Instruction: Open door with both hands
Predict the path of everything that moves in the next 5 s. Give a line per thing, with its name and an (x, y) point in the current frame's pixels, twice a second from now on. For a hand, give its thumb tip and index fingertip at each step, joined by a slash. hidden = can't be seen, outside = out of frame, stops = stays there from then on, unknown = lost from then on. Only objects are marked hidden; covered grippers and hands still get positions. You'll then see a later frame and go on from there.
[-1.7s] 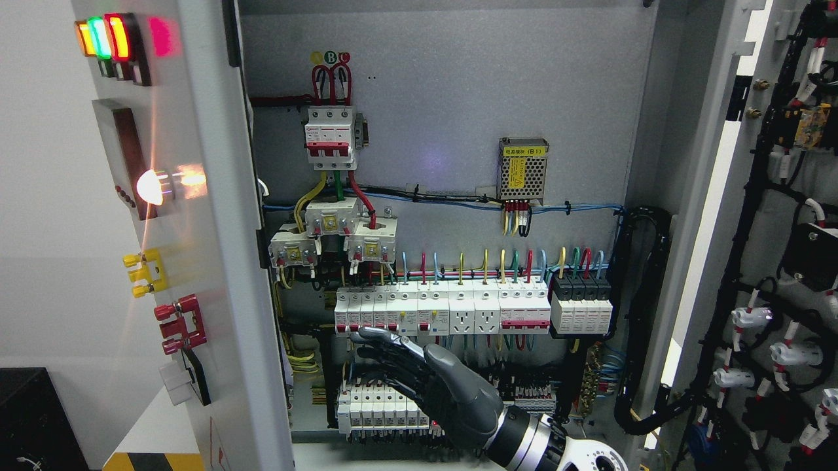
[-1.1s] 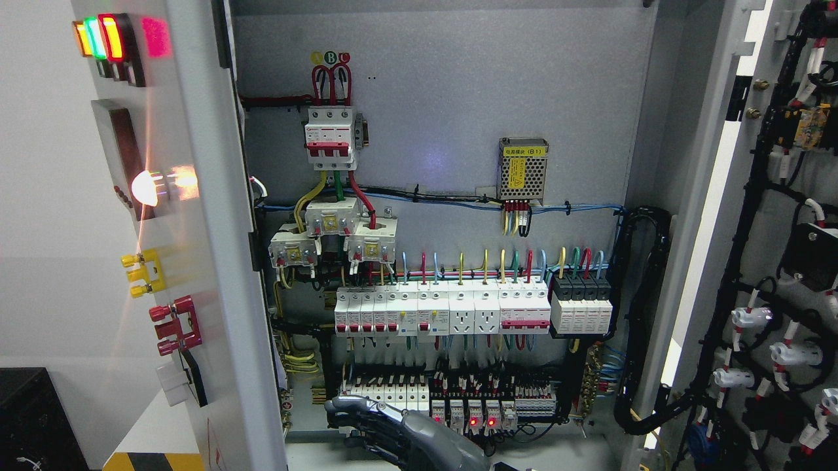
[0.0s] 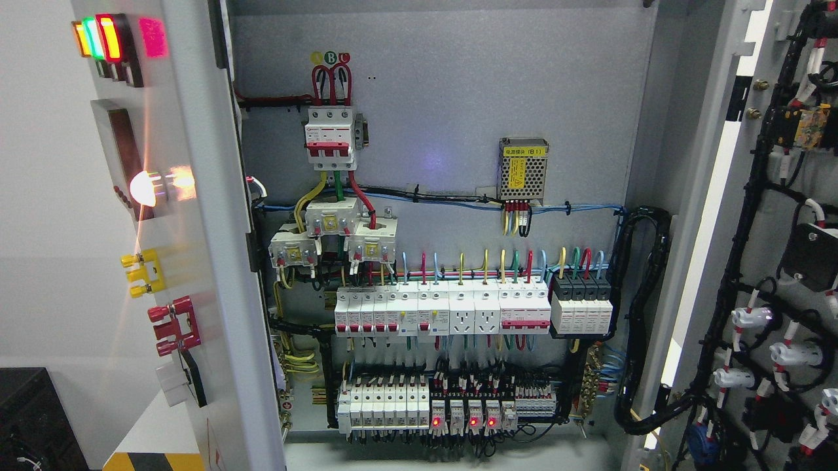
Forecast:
grey cabinet door with indicator lights and meter: (179, 216) (166, 218) (142, 220) (106, 227) (88, 240) (85, 243) (83, 246) stops

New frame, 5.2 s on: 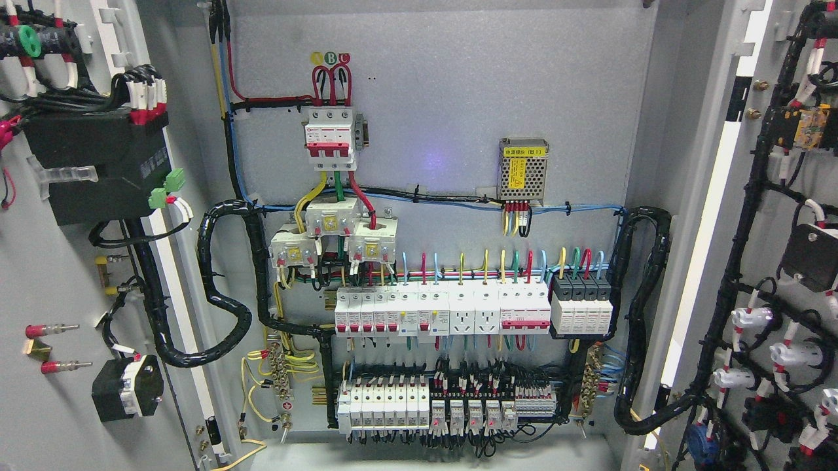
left robot hand: outside outside outside outside outside (315, 470)/(331, 461) (269, 470)/(295, 450) (249, 470)/(271, 456) (217, 470)/(240, 454) (179, 470)/(210, 445) (147, 470)/(185, 438)
right robot hand: outside (508, 470)/(479, 462) (549, 470)/(516, 455) (602, 469)/(572, 454) (664, 458)/(628, 440) (707, 445)/(668, 427) (729, 447)/(686, 423) (738, 447)/(694, 423) (755, 450)/(712, 423) (770, 453)/(725, 426) (785, 451)/(741, 427)

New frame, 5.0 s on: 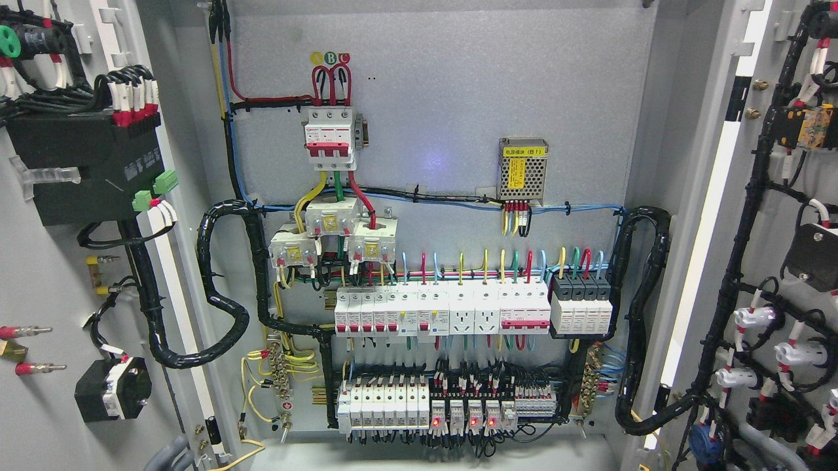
left robot hand: (147, 470)/(185, 438) (111, 470)/(153, 437) (63, 467)/(106, 433) (11, 466)/(55, 430) (0, 452)/(25, 432) (0, 458)/(18, 441) outside outside outside outside outside
right robot hand: (786, 451)/(741, 427) (812, 447)/(766, 421) (829, 442)/(786, 421) (837, 451)/(808, 432) outside outside outside outside outside outside outside

